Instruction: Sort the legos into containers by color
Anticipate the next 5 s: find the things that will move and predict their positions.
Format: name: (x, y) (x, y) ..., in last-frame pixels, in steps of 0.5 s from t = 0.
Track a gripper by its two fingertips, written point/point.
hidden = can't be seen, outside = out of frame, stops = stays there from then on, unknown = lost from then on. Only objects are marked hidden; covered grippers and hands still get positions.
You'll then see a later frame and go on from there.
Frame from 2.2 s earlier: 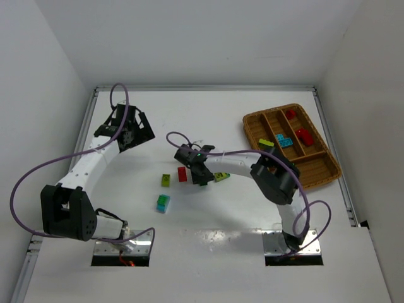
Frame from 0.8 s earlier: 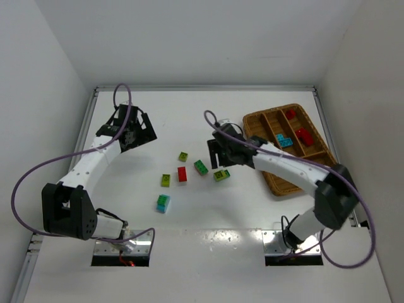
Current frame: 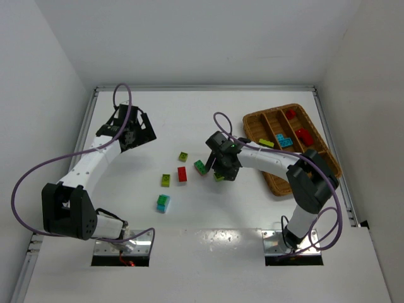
lime stepped brick: (221, 175) (220, 175) (217, 170) (217, 156) (217, 158) (218, 161) (226, 154) (250, 141) (264, 136) hidden (259, 134)
flat green plate: (222, 176) (221, 176) (217, 171) (212, 155) (212, 158) (214, 160) (216, 154) (214, 147) (226, 153) (259, 164) (285, 175)
robot's left gripper: (131, 146)/(152, 138) (132, 146)/(152, 138) (140, 145)/(160, 139) (195, 147)/(200, 145) (208, 151)/(210, 153) (213, 155)/(213, 156) (211, 148)/(212, 149) (208, 138)/(211, 138) (218, 147)/(223, 148) (250, 156)/(255, 157) (282, 166)/(290, 170)
robot's right gripper: (210, 171)/(225, 177) (215, 170)/(225, 177) (215, 170)/(222, 173) (215, 151)/(219, 151) (214, 159)/(216, 159) (215, 161)/(216, 160) (224, 150)/(226, 150) (253, 135)/(259, 138) (258, 128)/(277, 136) (299, 128)/(311, 139) (308, 135)/(322, 150)

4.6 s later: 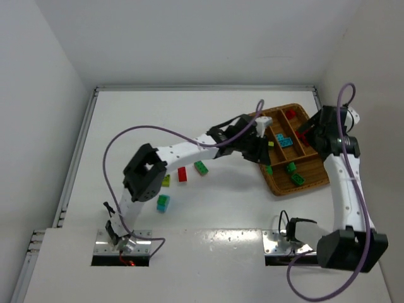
flat green plate: (268, 167) (284, 175) (281, 175) (281, 175) hidden (281, 175) (281, 175) (281, 175) (281, 175) hidden hidden
small lime square brick: hidden hidden hidden (183, 157) (183, 157) (192, 154) (232, 141) (262, 133) (263, 137) stops
robot's left gripper: (264, 161)/(270, 163) (278, 165)/(293, 171) (220, 163)/(238, 170) (143, 159)/(162, 154) (124, 161)/(142, 152) (120, 162)/(138, 153) (121, 161)/(140, 153) (124, 162)/(143, 154) (122, 162)/(140, 153) (118, 161)/(136, 151) (118, 162)/(137, 152)
robot's right gripper: (303, 131)/(316, 144) (308, 135)/(322, 151) (288, 128)/(302, 142) (201, 153)/(218, 150) (181, 154)/(196, 146) (180, 158)/(188, 153) (203, 147)/(211, 144) (257, 129)/(267, 131) (231, 129)/(243, 130) (188, 168)/(202, 163) (196, 168)/(207, 164)

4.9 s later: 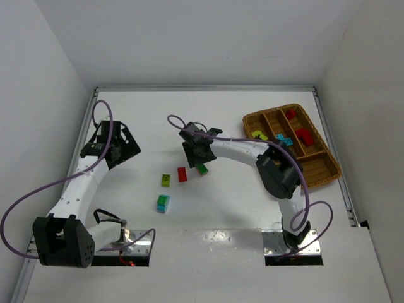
green eight-stud brick: (201, 167) (203, 164) (211, 149) (209, 156) (210, 156) (209, 156) (208, 156) (208, 154) (208, 152) (218, 148) (272, 161)
flat red rounded plate: (201, 169) (202, 166) (208, 151) (205, 158) (206, 158) (206, 159) (205, 158) (205, 157) (205, 155) (203, 153) (212, 150)
robot's left gripper: (118, 162)/(137, 152) (123, 161)/(142, 152) (176, 152)/(184, 151) (196, 152)/(197, 157) (202, 155)/(202, 157) (203, 156)/(204, 158) (203, 157)/(203, 157) (203, 155)/(203, 156) (202, 153)/(202, 155) (199, 151)/(200, 151) (206, 147)/(209, 148)
robot's right gripper: (195, 165)/(207, 160) (199, 168)/(205, 166) (207, 150)/(210, 149) (204, 159)/(205, 158) (205, 160)/(206, 160) (203, 160)/(204, 159) (202, 160)/(203, 159) (203, 157)/(205, 156) (204, 153)/(205, 152) (215, 149)/(217, 150) (277, 147)/(283, 151)

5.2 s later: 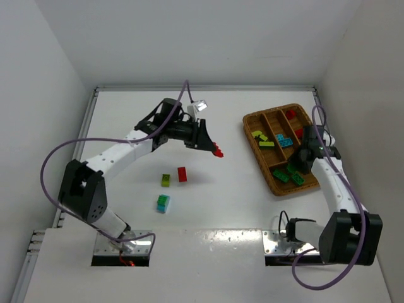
green eight-stud brick: (294, 168) (294, 180) (293, 183) stops
flat red rounded plate: (217, 150) (234, 147) (237, 148) (238, 149) hidden (230, 146) (246, 139) hidden hidden (293, 123) (293, 123)
robot's left gripper: (212, 148)/(216, 149) (231, 145)/(236, 146) (233, 147)/(238, 147) (231, 147)/(236, 148) (229, 145)/(234, 145) (229, 142)/(234, 142) (221, 136)/(232, 137) (201, 138)/(218, 139) (173, 154)/(193, 156) (168, 160)/(188, 162) (171, 169)/(191, 171)
robot's right gripper: (292, 163)/(298, 168) (292, 166)/(307, 179) (261, 148)/(277, 152) (228, 152)/(239, 148) (229, 149)/(239, 146) (231, 148)/(233, 147) (240, 144)/(244, 144) (289, 136)/(293, 138) (303, 116)/(306, 118) (297, 114)/(308, 120) (282, 108)/(296, 115)

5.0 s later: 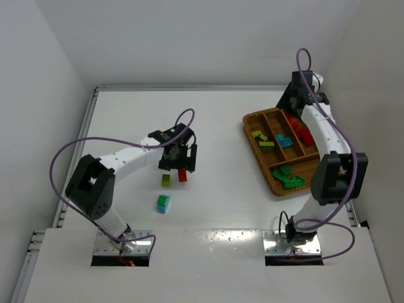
red rounded brick with flower print: (182, 174) (182, 174) (183, 174) (191, 167) (211, 141) (208, 148) (215, 142) (248, 124) (296, 118) (298, 116) hidden
small lime brick: hidden hidden hidden hidden (203, 145) (200, 152) (199, 155) (213, 146) (252, 134) (262, 143) (265, 153)
robot's left gripper: (171, 169)/(191, 171) (135, 152)/(155, 144) (124, 160)/(142, 149) (132, 156)/(149, 146) (184, 146)/(190, 149) (199, 152)/(199, 157) (201, 153)/(201, 155) (207, 142)/(209, 142) (253, 131)/(259, 131) (258, 139)/(268, 139) (253, 137)/(269, 138)
robot's right gripper: (282, 108)/(296, 115) (186, 167)/(207, 161) (175, 174)/(191, 169) (188, 172)/(194, 170) (209, 140)/(211, 140) (207, 146)/(208, 145) (203, 148)/(204, 147) (246, 117)/(250, 119) (297, 118)/(302, 122) (300, 116)/(306, 121) (301, 109)/(310, 118)

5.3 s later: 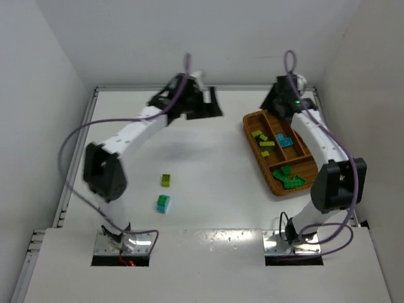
lime sloped brick: (165, 181) (165, 181) (165, 181) (174, 193) (174, 193) (174, 193) hidden hidden (256, 125) hidden (258, 126)
robot's left gripper: (205, 116)/(222, 114) (111, 156)/(128, 143) (109, 155)/(125, 140) (110, 153)/(126, 139) (112, 153)/(128, 139) (112, 153)/(127, 139) (113, 153)/(128, 139) (116, 154)/(131, 140) (129, 152)/(146, 141) (121, 154)/(139, 142) (107, 157)/(123, 142)
robot's right gripper: (264, 107)/(274, 112) (171, 174)/(188, 170) (160, 177)/(173, 174) (189, 168)/(191, 168) (183, 194)/(194, 182) (181, 200)/(189, 187) (173, 194)/(179, 185) (209, 158)/(215, 156) (262, 126)/(269, 129) (231, 129)/(245, 130) (162, 203)/(174, 189)

